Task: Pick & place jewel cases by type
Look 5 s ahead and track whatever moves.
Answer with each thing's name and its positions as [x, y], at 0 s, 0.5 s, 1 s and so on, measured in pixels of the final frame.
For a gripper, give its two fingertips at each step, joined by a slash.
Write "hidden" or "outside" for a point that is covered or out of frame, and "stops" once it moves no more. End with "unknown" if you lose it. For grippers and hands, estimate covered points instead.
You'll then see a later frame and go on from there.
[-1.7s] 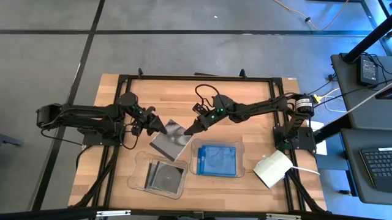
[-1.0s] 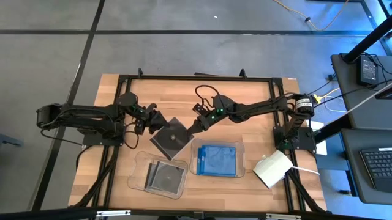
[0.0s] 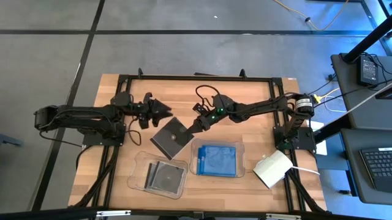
black CD jewel case: [173, 139] [176, 134] [178, 121] [179, 106] [176, 101] [175, 101] [176, 101] [176, 101] [175, 113] [168, 138] [162, 155]
robot's left gripper: [171, 111]/[172, 116] [164, 84]/[167, 91] [153, 81]/[157, 86] [163, 102]/[163, 106] [165, 112]/[165, 116] [166, 109]/[166, 114] [165, 107]/[166, 108] [166, 107]/[166, 108] [165, 110]/[165, 111] [154, 136]/[154, 137] [150, 150]/[150, 150]
robot's right gripper: [185, 134]/[184, 134] [187, 131]/[187, 131] [193, 119]/[192, 119] [191, 104]/[191, 104] [189, 100]/[189, 99] [188, 99]/[188, 99] [188, 101]/[187, 100] [190, 102]/[189, 100] [203, 100]/[200, 96] [206, 95]/[204, 93] [204, 89]/[203, 87]

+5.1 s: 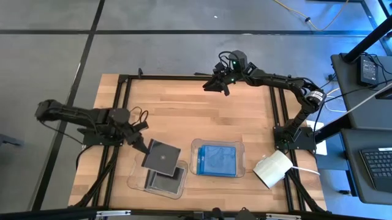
black CD jewel case: [162, 158] [156, 169] [156, 170] [155, 171] [153, 173] stops
robot's left gripper: [149, 152]/[149, 152] [145, 164]/[146, 164] [147, 165]/[148, 166] [146, 165]/[148, 166] [138, 169]/[143, 169] [140, 161]/[143, 160] [158, 118]/[157, 124] [149, 95]/[152, 101] stops
robot's right gripper: [204, 89]/[203, 87] [204, 89]/[203, 87] [204, 89]/[203, 87] [204, 90]/[203, 87] [204, 90]/[203, 87] [204, 89]/[203, 87] [201, 91]/[200, 87] [207, 91]/[207, 87] [223, 94]/[224, 90] [237, 95]/[238, 91] [243, 94]/[245, 90]

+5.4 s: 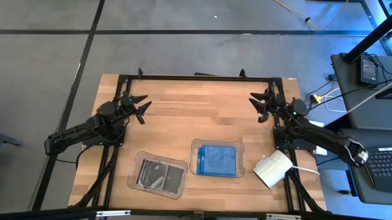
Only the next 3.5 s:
robot's right gripper: [248, 98]/[249, 93] [255, 104]/[256, 99] [249, 108]/[249, 105] stops

